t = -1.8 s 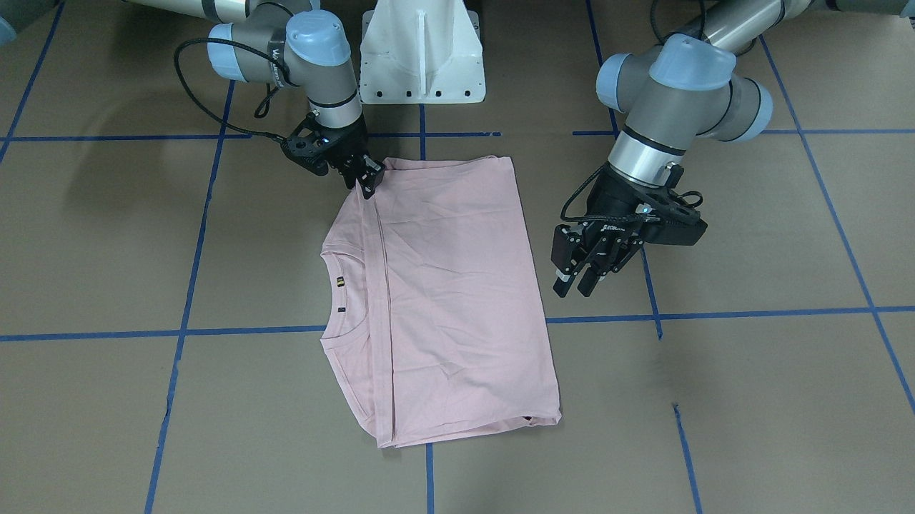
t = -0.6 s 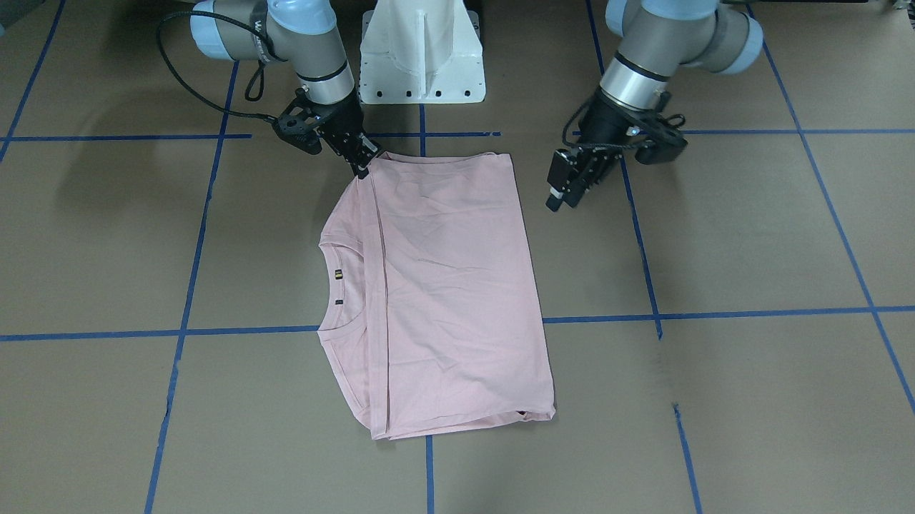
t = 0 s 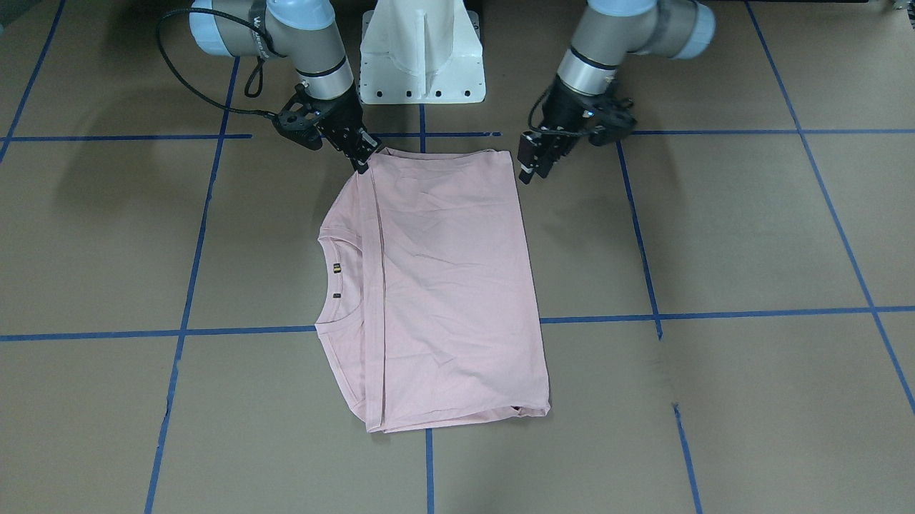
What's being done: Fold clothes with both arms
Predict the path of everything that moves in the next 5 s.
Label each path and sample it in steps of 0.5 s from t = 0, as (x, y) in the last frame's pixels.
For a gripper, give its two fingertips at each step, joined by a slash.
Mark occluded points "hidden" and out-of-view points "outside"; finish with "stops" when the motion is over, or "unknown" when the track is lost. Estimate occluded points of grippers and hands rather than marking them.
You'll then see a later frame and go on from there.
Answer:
pink t-shirt: (435, 293) (434, 292) (433, 290) (433, 290) (433, 290) (431, 290) (423, 292) (415, 293) (411, 298) (409, 305) (409, 307)
robot's left gripper: (521, 155)/(504, 162) (514, 142)/(498, 149) (512, 151)/(496, 157) (514, 157)/(497, 163) (506, 158)/(501, 160) (497, 150)/(497, 151) (491, 117)/(490, 118) (501, 222)/(500, 222) (508, 284)/(507, 284) (514, 322)/(512, 322) (584, 386)/(563, 392)
robot's right gripper: (363, 172)/(361, 171) (363, 171)/(362, 170) (364, 170)/(362, 169) (364, 169)/(363, 169) (365, 169)/(363, 168) (362, 166)/(361, 165) (350, 127)/(348, 126) (348, 210)/(347, 209) (338, 271)/(337, 269) (346, 324)/(345, 323) (304, 422)/(278, 401)

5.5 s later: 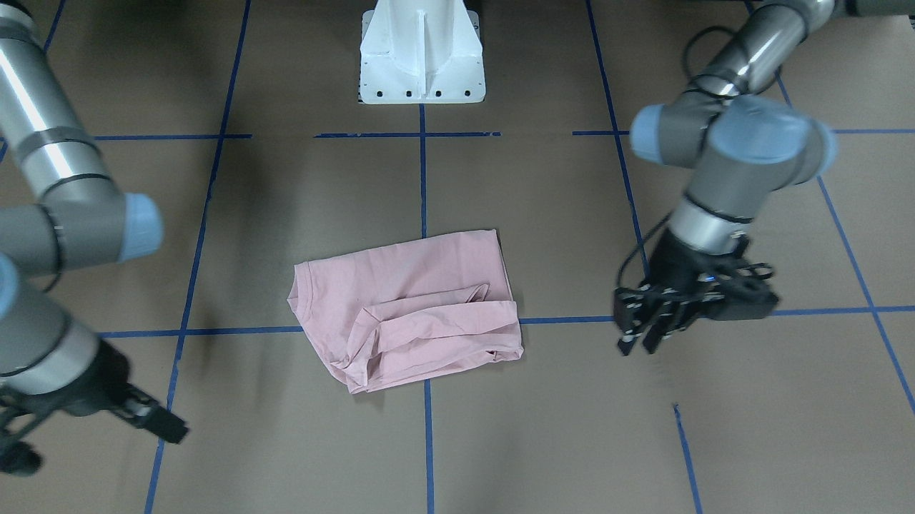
robot's left gripper: (640, 353)/(617, 355) (846, 311)/(818, 305) outside outside outside outside outside outside outside outside outside
robot's right gripper: (190, 438)/(144, 410) outside outside outside outside outside outside outside outside outside outside

